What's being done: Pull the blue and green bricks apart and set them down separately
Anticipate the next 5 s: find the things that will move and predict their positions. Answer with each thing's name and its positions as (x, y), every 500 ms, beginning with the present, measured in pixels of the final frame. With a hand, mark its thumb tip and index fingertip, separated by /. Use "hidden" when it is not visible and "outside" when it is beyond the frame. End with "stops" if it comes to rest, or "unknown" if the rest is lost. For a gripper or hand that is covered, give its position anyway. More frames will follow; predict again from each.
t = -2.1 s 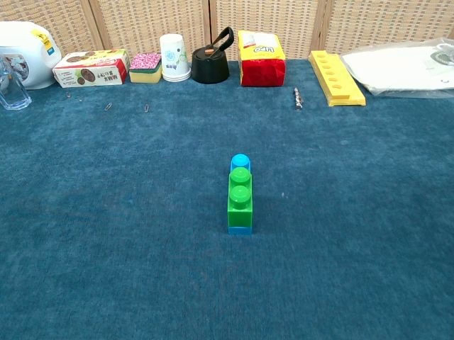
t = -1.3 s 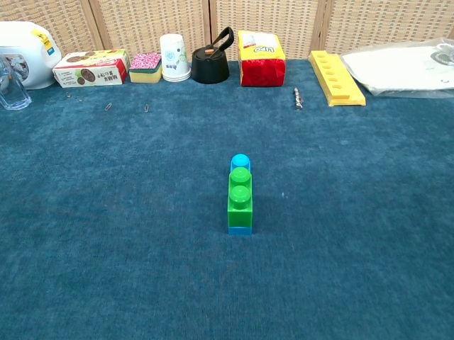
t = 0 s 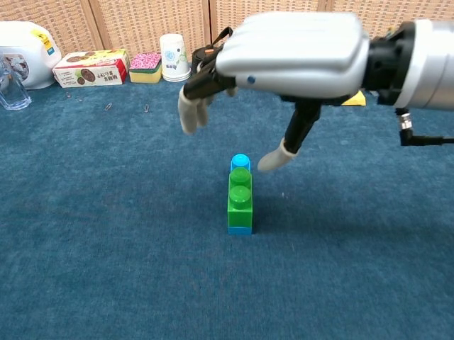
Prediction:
green brick: (240, 198) (240, 198) (240, 198) (240, 198) (242, 198) (241, 198) (248, 156) (267, 79) (311, 14) (317, 0) hidden
long blue brick: (240, 195) (240, 195) (240, 195) (240, 195) (241, 195) (238, 196) (242, 165) (255, 106) (280, 48) (284, 32) (270, 31)
left robot hand: outside outside outside outside outside outside outside outside (25, 106)/(62, 13) (128, 87)/(146, 21) (193, 92)/(204, 44)
right robot hand: (260, 167)/(189, 132) (257, 194)/(191, 176) (261, 203)/(197, 189) (264, 208)/(206, 196) (261, 211)/(223, 201) (251, 215)/(230, 199) (250, 177)/(238, 148) (258, 104)/(255, 57) (288, 4)/(291, 0) (300, 0)/(307, 0) (289, 0)/(296, 0)

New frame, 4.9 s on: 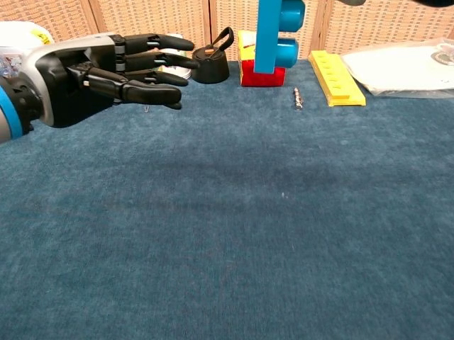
green brick: hidden (288, 2) (285, 3) (288, 8) (290, 7) (291, 1) (294, 1) (294, 5) (296, 5) (306, 13) (332, 78)
long blue brick: (275, 30) (257, 35) (249, 38) (255, 44) (257, 42) (253, 30) (245, 31) (240, 36) (229, 29) (203, 30) (125, 26)
left robot hand: (179, 95)/(193, 46) (230, 85)/(236, 37) (265, 78)/(265, 40) (284, 83)/(280, 54) (286, 81)/(280, 54) (278, 67)/(272, 42) (266, 62)/(261, 38) (266, 59)/(260, 35) (255, 48)/(249, 27) (233, 40)/(225, 24) (154, 51)/(149, 28)
right robot hand: (294, 0)/(302, 0) (275, 0)/(282, 0) (266, 0)/(274, 0) (268, 0)/(274, 0) (270, 0)/(276, 0) (274, 0)/(283, 0) (278, 0)/(286, 0) (276, 0)/(283, 0) (279, 0)/(287, 0) (290, 0)/(296, 0) (319, 87)/(320, 56)

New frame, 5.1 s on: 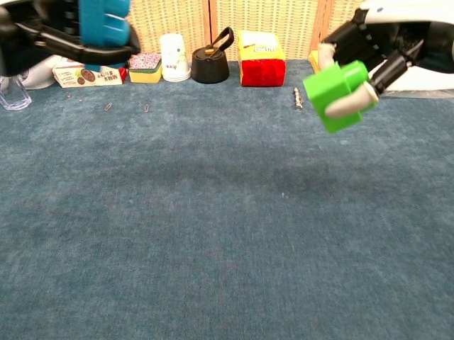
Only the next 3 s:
green brick: (339, 96) (370, 149) (379, 171) stops
long blue brick: (104, 25) (10, 34) (0, 65) (32, 101) (105, 140) (123, 171) (123, 171)
left robot hand: (131, 54)/(128, 30) (14, 79)/(11, 47) outside (38, 127)/(35, 92) (94, 152)/(96, 122) (99, 149)/(118, 78) outside
right robot hand: (327, 112)/(326, 72) (374, 168)/(358, 142) (387, 184)/(343, 149) (408, 133)/(363, 87) (426, 98)/(381, 47) (438, 82)/(397, 27) outside

